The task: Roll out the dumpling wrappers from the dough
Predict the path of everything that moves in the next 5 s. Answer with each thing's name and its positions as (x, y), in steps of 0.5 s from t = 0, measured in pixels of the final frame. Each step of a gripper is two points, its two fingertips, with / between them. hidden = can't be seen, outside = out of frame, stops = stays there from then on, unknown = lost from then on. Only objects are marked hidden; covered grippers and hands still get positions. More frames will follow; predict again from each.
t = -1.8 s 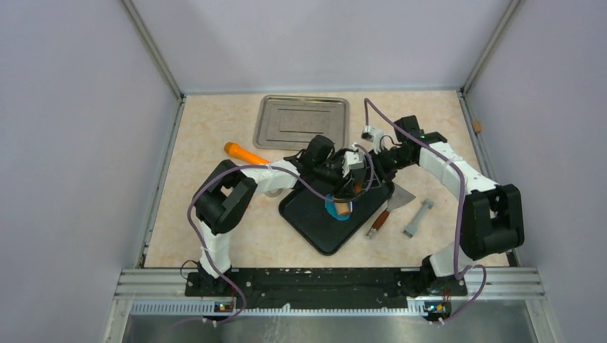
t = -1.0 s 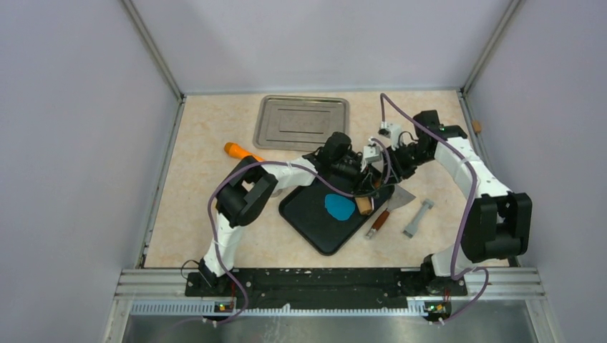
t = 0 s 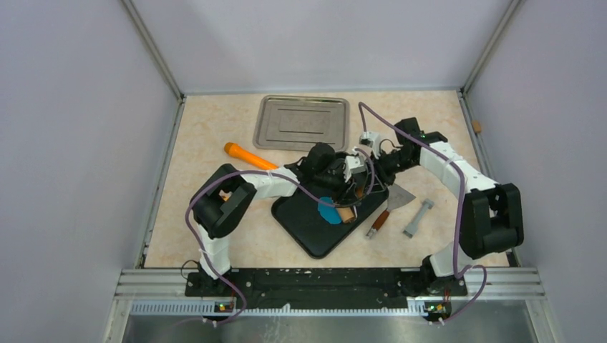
wooden dough roller: (355, 201) (350, 201) (346, 201) (340, 205) (329, 204) (341, 202) (338, 204) (330, 205) (340, 202) (352, 203) (357, 199)
robot's left gripper: (359, 197)/(360, 202) (357, 187)/(359, 192) (350, 193)/(351, 199) (346, 201)/(347, 207) (331, 204)/(333, 210) (348, 196)/(349, 202) (347, 203)/(349, 209) (333, 202)/(334, 208) (346, 200)/(347, 206) (362, 201)/(362, 207) (372, 192)/(372, 198)
robot's right gripper: (363, 192)/(366, 188) (360, 181)/(362, 177) (355, 188)/(357, 184) (353, 197)/(354, 193) (339, 200)/(340, 196) (355, 193)/(356, 189) (356, 201)/(357, 197) (341, 198)/(342, 195) (354, 198)/(356, 194) (368, 200)/(372, 196) (377, 192)/(382, 188)

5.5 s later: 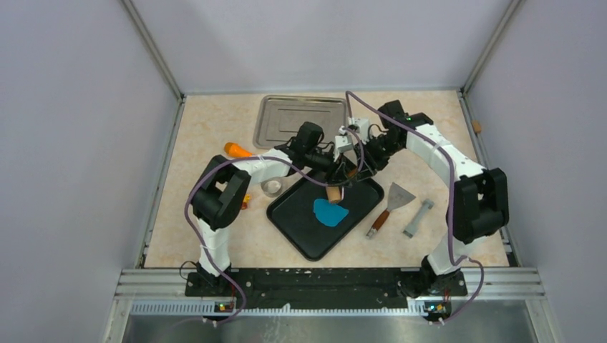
wooden dough roller: (345, 183) (335, 195) (322, 202) (318, 203) (333, 198) (340, 193) (326, 201) (318, 205) (307, 213) (313, 208) (332, 209)
blue dough: (330, 212) (329, 214) (319, 219) stops
black tray: (325, 211) (324, 213) (314, 217) (310, 219) stops
robot's left gripper: (351, 179)/(352, 184) (340, 192)/(342, 198) (328, 198)/(330, 203) (322, 198)/(325, 204) (344, 192)/(345, 198) (346, 184)/(348, 191) (331, 197)/(333, 203) (322, 201)/(325, 207) (312, 210)/(315, 216) (317, 205)/(320, 211) (342, 203)/(344, 209)
robot's right gripper: (357, 179)/(362, 174) (347, 191)/(351, 188) (335, 197)/(339, 193) (331, 197)/(335, 193) (352, 192)/(357, 188) (353, 185)/(358, 180) (339, 196)/(342, 192) (330, 199)/(332, 195) (320, 208)/(322, 204) (326, 202)/(327, 197) (350, 201)/(351, 197)

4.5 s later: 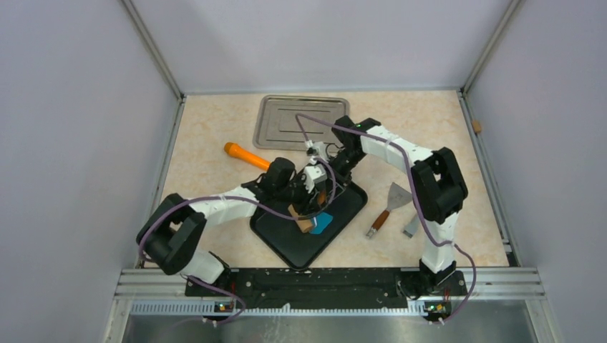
wooden dough roller: (314, 208) (334, 209) (333, 212) (336, 209) (335, 202) (333, 203) (336, 205) (339, 207) (333, 208) (327, 208) (313, 218)
blue dough: (315, 220) (315, 220) (309, 222) (306, 223) (306, 223) (307, 223) (307, 223) (308, 223) (308, 223) (308, 223) (302, 230)
robot's left gripper: (319, 204)/(322, 210) (342, 203)/(344, 209) (336, 209)/(338, 215) (337, 204)/(339, 211) (347, 192)/(349, 199) (328, 206)/(330, 212) (340, 208)/(342, 214) (348, 203)/(349, 209) (342, 195)/(344, 202) (332, 205)/(335, 212) (322, 215)/(324, 221)
robot's right gripper: (327, 201)/(329, 197) (350, 202)/(352, 198) (344, 208)/(346, 204) (345, 203)/(347, 199) (354, 193)/(357, 188) (336, 205)/(338, 200) (346, 206)/(349, 202) (354, 203)/(357, 198) (349, 196)/(352, 190) (341, 205)/(342, 199) (331, 213)/(331, 209)

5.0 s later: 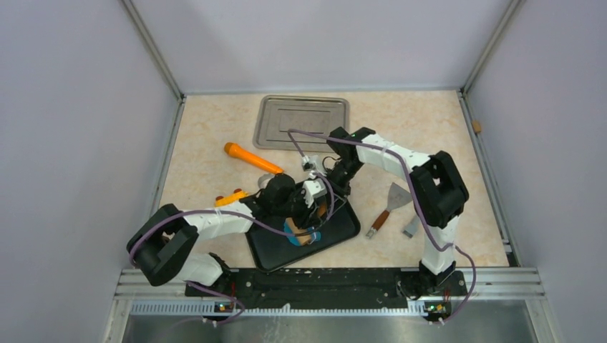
wooden dough roller: (312, 219) (314, 200) (342, 181) (354, 168) (356, 165) (358, 164) (358, 164) (351, 168) (349, 173) (347, 180) (347, 184)
blue dough: (302, 230) (301, 230) (301, 230) (301, 230) (303, 230) (306, 228) (309, 225) (317, 218) (322, 214) stops
black tray: (300, 223) (299, 223) (299, 223) (299, 223) (302, 223) (307, 221) (312, 218) (320, 211) (324, 207) stops
metal ring cutter: (267, 183) hidden hidden (268, 184) (268, 184) (271, 176) (273, 169) (274, 168) hidden hidden hidden
robot's left gripper: (319, 217)/(322, 223) (308, 192)/(314, 202) (267, 172)/(279, 189) (231, 199)/(247, 204) (242, 213)/(246, 214) (264, 198)/(264, 198) (269, 183)/(269, 183) (273, 181)/(273, 181) (271, 182)/(286, 187) (332, 156)/(338, 179) (348, 158)/(351, 178)
robot's right gripper: (328, 214)/(329, 210) (326, 191)/(327, 186) (352, 176)/(355, 171) (366, 163)/(370, 158) (367, 159)/(371, 155) (371, 159)/(375, 154) (369, 159)/(374, 155) (364, 162)/(368, 158) (361, 167)/(365, 163) (355, 172)/(358, 169) (355, 171)/(358, 169)

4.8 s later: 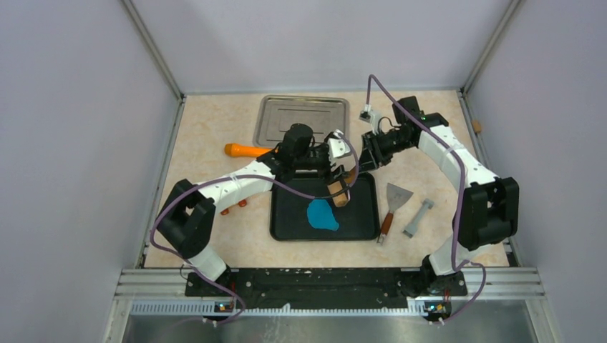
wooden dough roller: (347, 184) (346, 186) (346, 188) (344, 191) (338, 199) (332, 206) (322, 207) (313, 202) (326, 197) (340, 192) (347, 192)
robot's left gripper: (345, 155)/(350, 175) (352, 170)/(354, 184) (354, 179)/(355, 186) (348, 182)/(350, 189) (338, 195)/(340, 201) (337, 200)/(340, 207) (327, 205)/(330, 211) (314, 198)/(318, 205) (333, 190)/(336, 196) (353, 184)/(356, 190) (351, 186)/(353, 192)
robot's right gripper: (355, 172)/(359, 169) (354, 172)/(358, 170) (351, 178)/(360, 177) (352, 178)/(357, 179) (346, 191)/(350, 191) (345, 197)/(349, 195) (336, 201)/(340, 198) (323, 193)/(326, 190) (338, 184)/(342, 181) (359, 181)/(364, 179) (355, 181)/(359, 178)

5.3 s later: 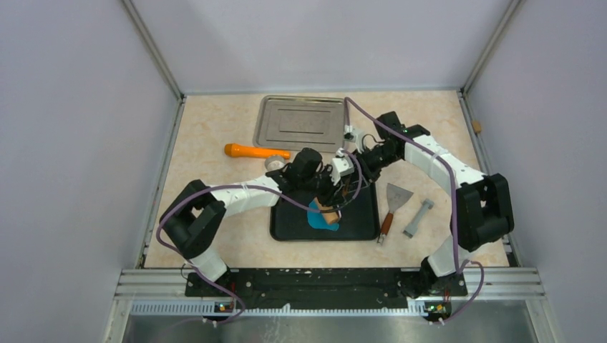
wooden dough roller: (340, 199) (330, 209) (320, 209) (325, 199) (333, 199) (330, 198) (330, 197) (332, 200) (342, 202) (343, 197) (332, 203)
blue dough: (322, 214) (322, 214) (322, 214) (322, 214) (320, 215) (313, 220) stops
black tray: (324, 207) (324, 207) (324, 207) (324, 207) (322, 208) (315, 213) stops
robot's left gripper: (343, 195)/(346, 201) (336, 210)/(338, 216) (320, 210)/(323, 216) (335, 194)/(337, 201) (335, 201)/(337, 207) (327, 200)/(330, 206) (335, 193)/(337, 199) (331, 204)/(333, 210) (352, 197)/(354, 204) (348, 192)/(350, 198) (332, 200)/(335, 206)
robot's right gripper: (348, 190)/(351, 187) (344, 207)/(347, 203) (330, 209)/(333, 204) (343, 193)/(347, 189) (343, 201)/(347, 196) (336, 198)/(340, 193) (344, 191)/(348, 187) (340, 202)/(343, 198) (358, 199)/(364, 196) (353, 189)/(356, 186) (341, 197)/(343, 193)

